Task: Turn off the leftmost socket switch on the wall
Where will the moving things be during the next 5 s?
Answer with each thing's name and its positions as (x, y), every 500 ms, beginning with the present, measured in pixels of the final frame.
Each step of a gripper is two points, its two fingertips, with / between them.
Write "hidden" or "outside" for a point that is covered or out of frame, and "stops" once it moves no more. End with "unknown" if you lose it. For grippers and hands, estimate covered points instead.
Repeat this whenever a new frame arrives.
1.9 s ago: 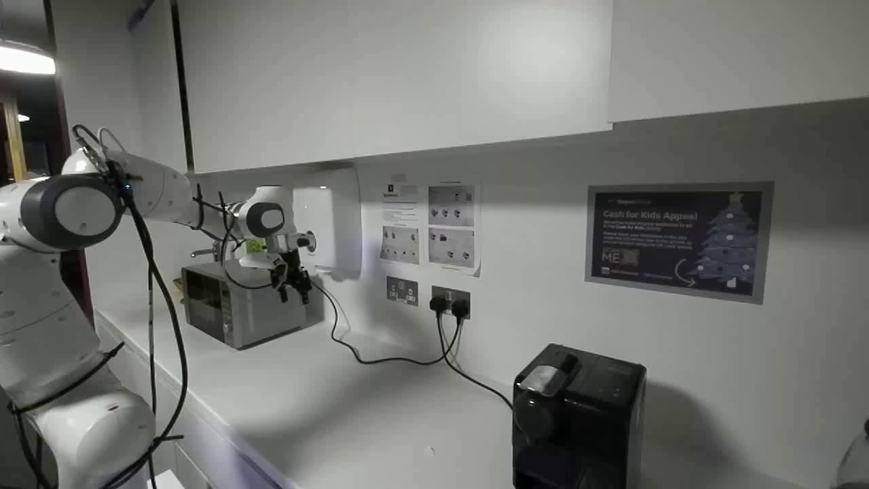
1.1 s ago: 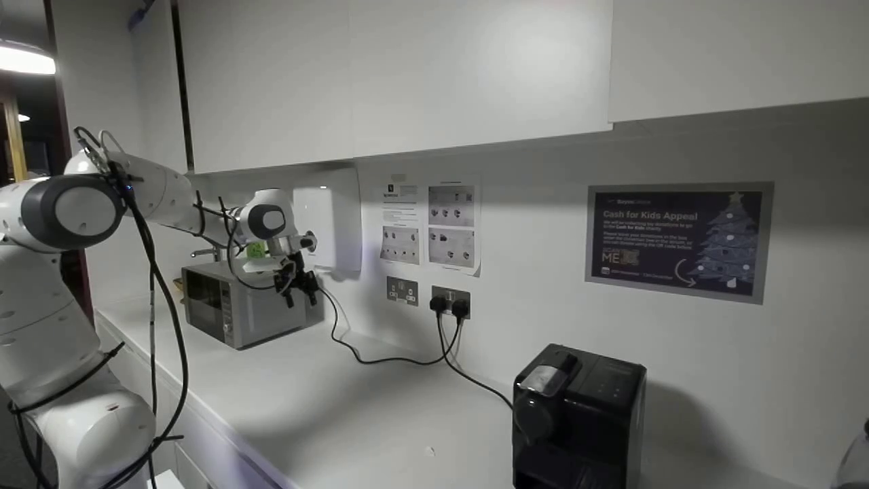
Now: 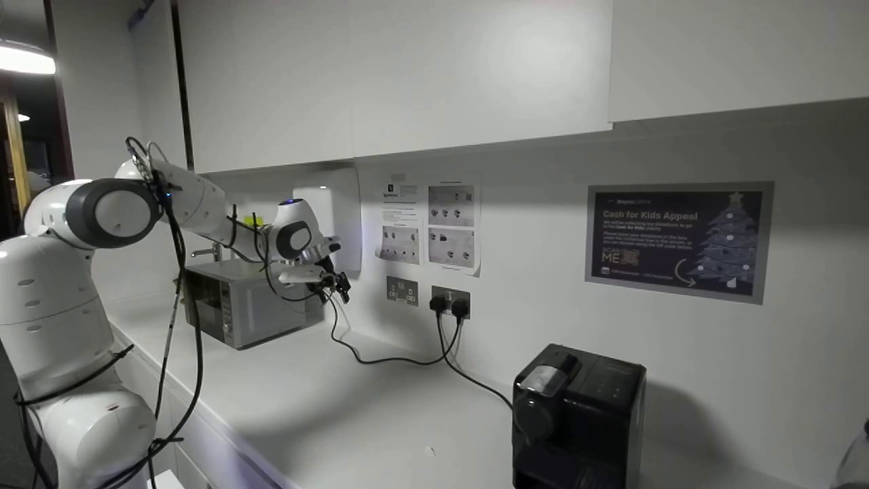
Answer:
gripper: (347, 302)/(326, 302) (353, 293)/(341, 293) (353, 288)/(353, 288) (353, 288)/(353, 288) (354, 290)/(353, 290) (362, 291)/(362, 291) (372, 287)/(371, 287) (378, 283)/(378, 283) (385, 283)/(385, 283) (389, 284)/(388, 284) (391, 287)/(391, 287)

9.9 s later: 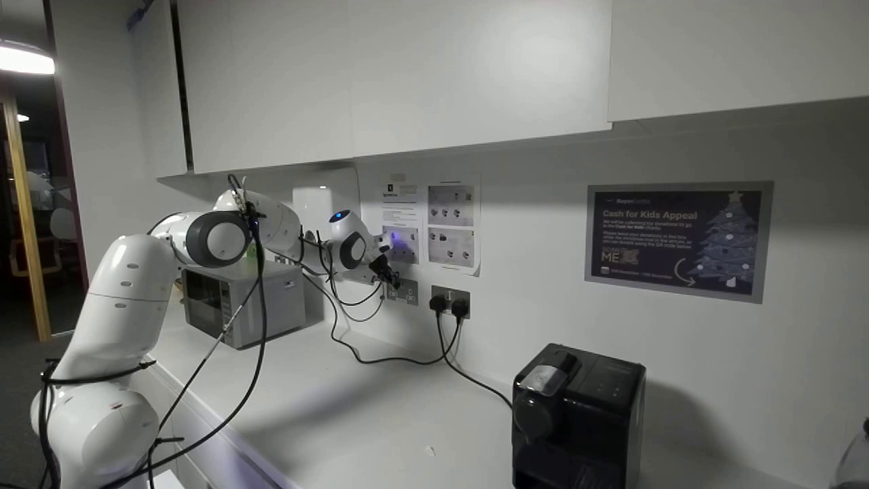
gripper: (397, 288)/(397, 288) (397, 286)/(397, 286) (397, 281)/(396, 281) (396, 279)/(396, 279) (390, 276)/(389, 276) (386, 278)/(386, 278) (387, 279)/(387, 279) (382, 280)/(381, 280) (374, 281)/(374, 281) (360, 276)/(360, 276) (355, 272)/(355, 272)

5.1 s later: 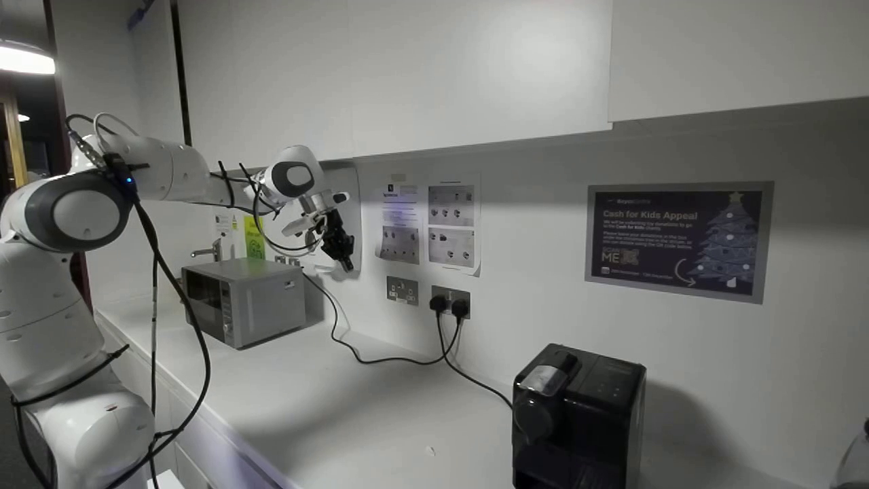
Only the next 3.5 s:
gripper: (352, 272)/(352, 272) (339, 274)/(338, 274) (334, 271)/(334, 271) (330, 269)/(330, 269) (329, 269)/(329, 269) (326, 276)/(326, 277) (304, 291)/(304, 291) (299, 294)/(299, 294)

